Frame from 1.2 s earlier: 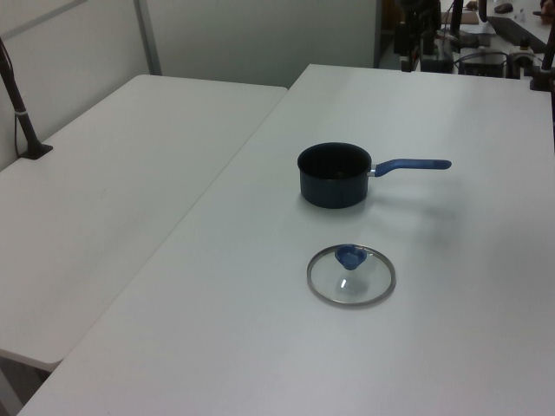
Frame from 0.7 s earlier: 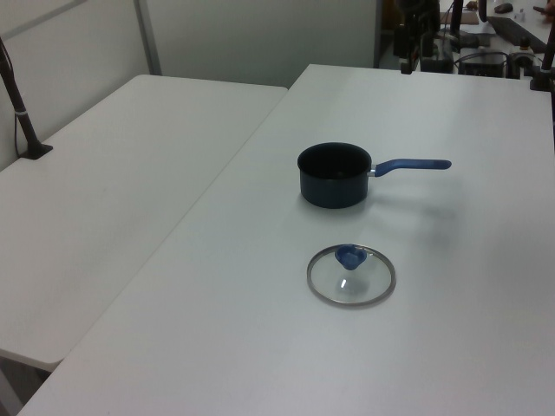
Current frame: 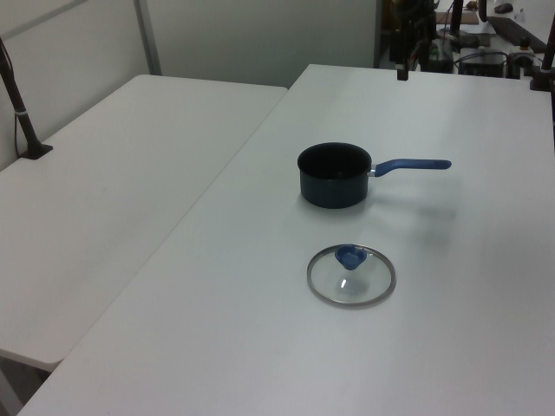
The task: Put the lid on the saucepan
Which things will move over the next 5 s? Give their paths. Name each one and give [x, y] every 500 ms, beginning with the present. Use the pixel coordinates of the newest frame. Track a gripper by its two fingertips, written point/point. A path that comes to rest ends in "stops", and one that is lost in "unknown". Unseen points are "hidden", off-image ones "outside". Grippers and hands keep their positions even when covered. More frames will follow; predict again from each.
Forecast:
glass lid with blue knob: [351, 274] [351, 274] [351, 274] [351, 274] [351, 274] [351, 274] [351, 274] [353, 274] [357, 269] [355, 238] [350, 193]
gripper: [423, 66]/[403, 80] [397, 97]/[380, 114] [372, 145]/[352, 163] [356, 217]/[338, 241] [360, 238]/[345, 260] [355, 245]/[340, 266] [352, 250]/[338, 268] [355, 252]/[341, 271] [359, 251]/[346, 268] [358, 221]/[345, 237] [353, 159]/[339, 171]

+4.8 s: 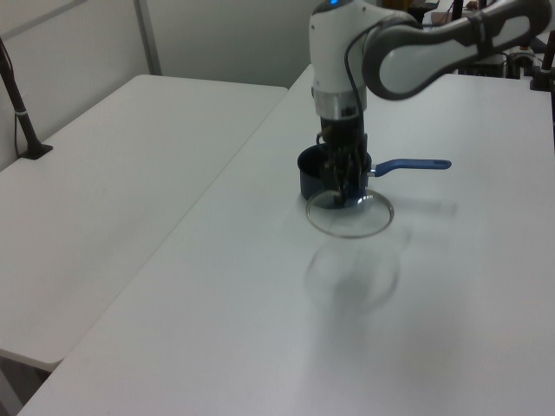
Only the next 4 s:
glass lid with blue knob: [349, 212] [351, 172] [349, 154] [342, 155] [336, 158] stops
gripper: [353, 190]/[340, 204] [354, 141]/[339, 153] [357, 132]/[341, 141] [350, 137]/[334, 146] [343, 140]/[326, 148] [341, 142]/[324, 150] [344, 135]/[318, 147] [359, 104]/[335, 118] [408, 65]/[391, 80]

